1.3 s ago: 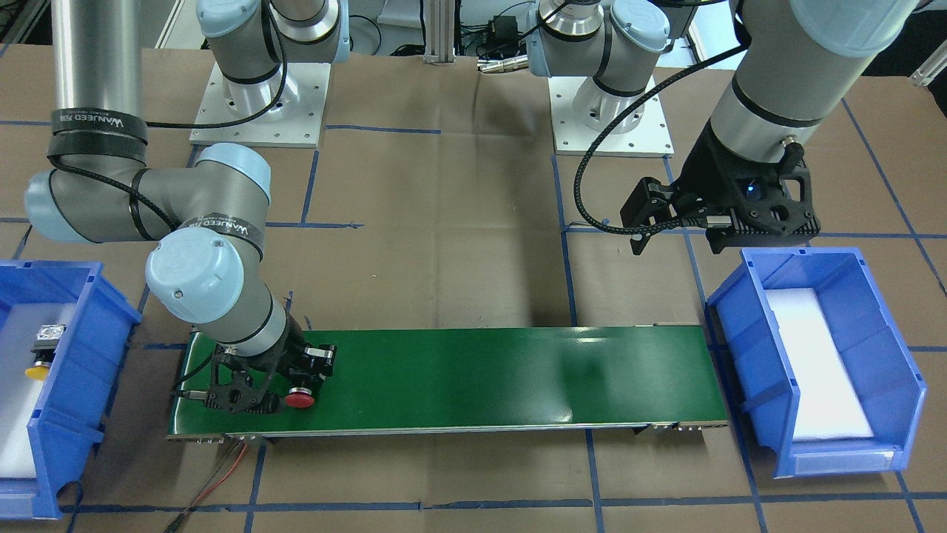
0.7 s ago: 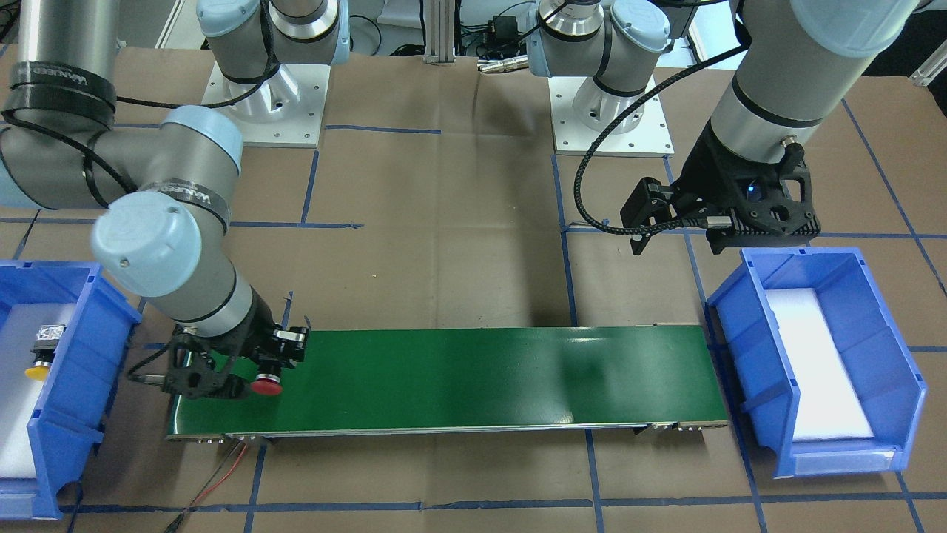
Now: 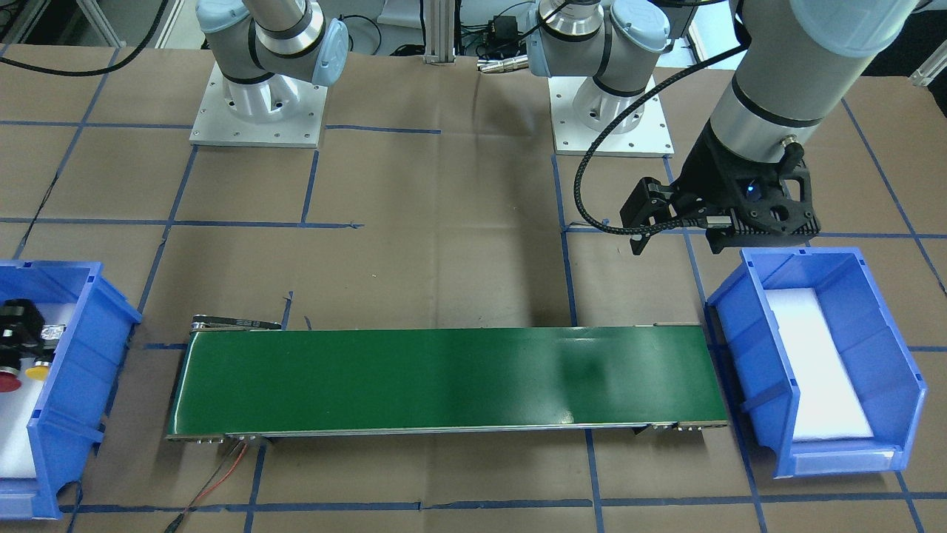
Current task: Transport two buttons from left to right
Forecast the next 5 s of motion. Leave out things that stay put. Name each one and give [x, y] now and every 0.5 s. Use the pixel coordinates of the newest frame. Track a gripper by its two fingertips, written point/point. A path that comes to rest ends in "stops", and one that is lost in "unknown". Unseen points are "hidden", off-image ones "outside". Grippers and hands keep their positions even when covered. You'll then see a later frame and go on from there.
red push button: [9, 370] [6, 391] [3, 411] [2, 428] [5, 432] [6, 437] stops
robot's right gripper: [41, 348]/[2, 350] outside outside [16, 409]/outside [29, 406]/outside [25, 417]/outside [25, 420]/outside outside [22, 291]/outside [185, 201]/[105, 189] [287, 176]/[215, 166]

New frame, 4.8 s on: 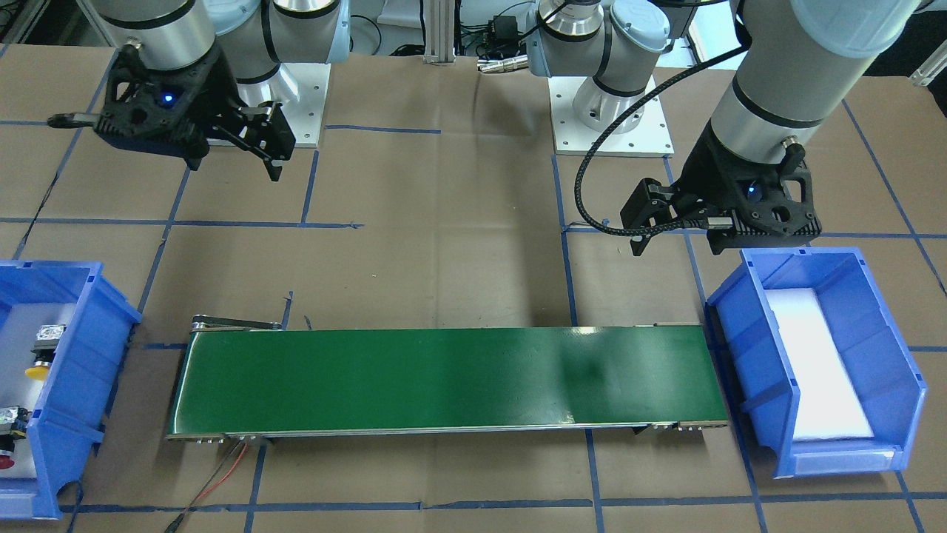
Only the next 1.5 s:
robot's right gripper: [271, 177]/[197, 167] [291, 177]/[220, 168] stops

